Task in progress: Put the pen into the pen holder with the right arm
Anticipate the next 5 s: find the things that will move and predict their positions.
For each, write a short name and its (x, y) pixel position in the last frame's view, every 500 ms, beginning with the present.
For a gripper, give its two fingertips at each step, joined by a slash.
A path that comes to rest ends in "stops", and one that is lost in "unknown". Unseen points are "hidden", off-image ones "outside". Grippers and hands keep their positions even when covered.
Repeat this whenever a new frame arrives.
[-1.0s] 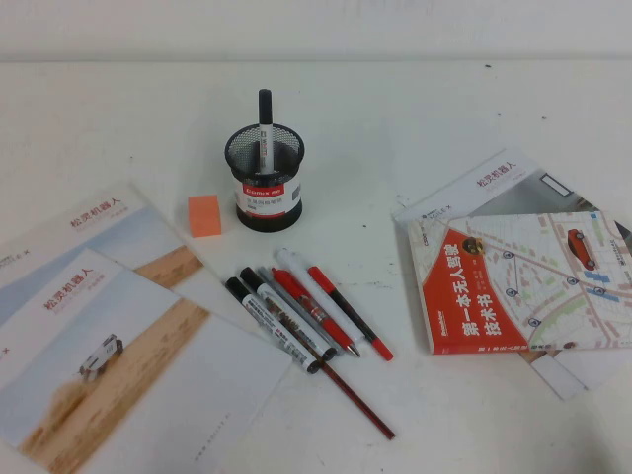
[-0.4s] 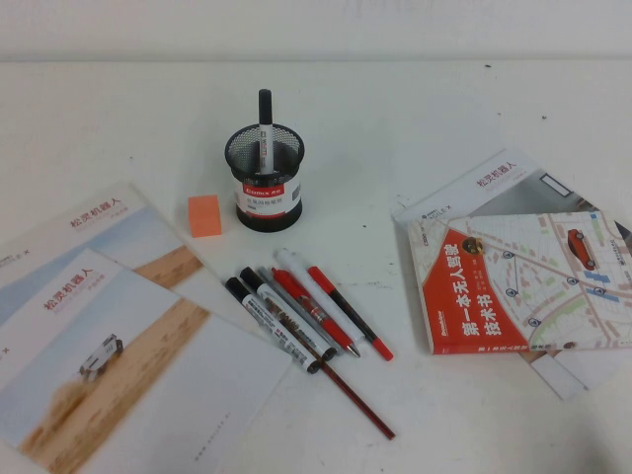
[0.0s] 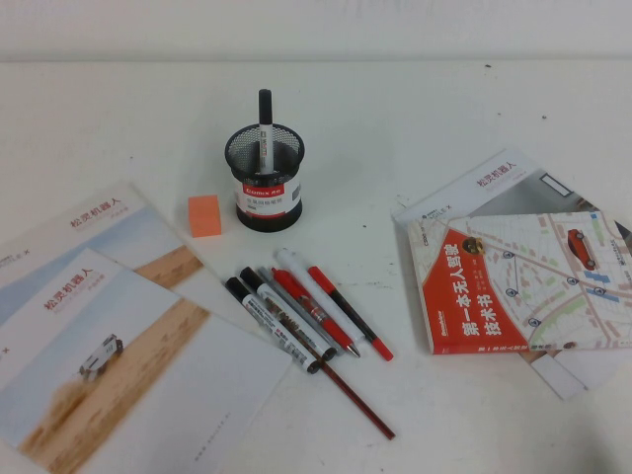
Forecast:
black pen with red cap and end: (351, 313) (351, 313) (351, 313) (351, 313) (351, 313) (351, 313) (351, 313) (357, 310) (358, 308) (331, 276) (288, 201)
robot's right gripper: outside outside outside outside (600, 296)/(600, 296) (443, 282)/(457, 274) (361, 259)/(382, 243) (342, 304)/(361, 286) (340, 307)/(350, 297) (318, 284)/(323, 280) (259, 194)/(264, 189)

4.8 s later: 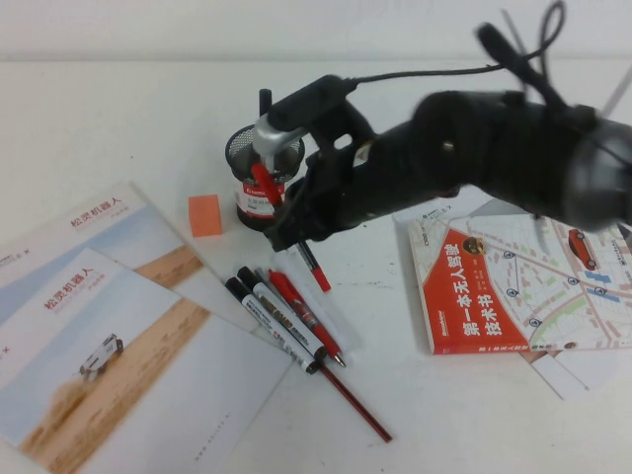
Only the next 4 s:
black pen with red cap and end: (291, 228) (283, 160) (273, 124) (265, 106) (268, 149) (272, 150) stops
robot's right gripper: (283, 218)/(288, 214) (276, 151)/(282, 146) (248, 67)/(255, 65) (265, 83)/(271, 81) (260, 98)/(293, 86) (355, 16)/(355, 15) (531, 77)/(531, 77) outside outside

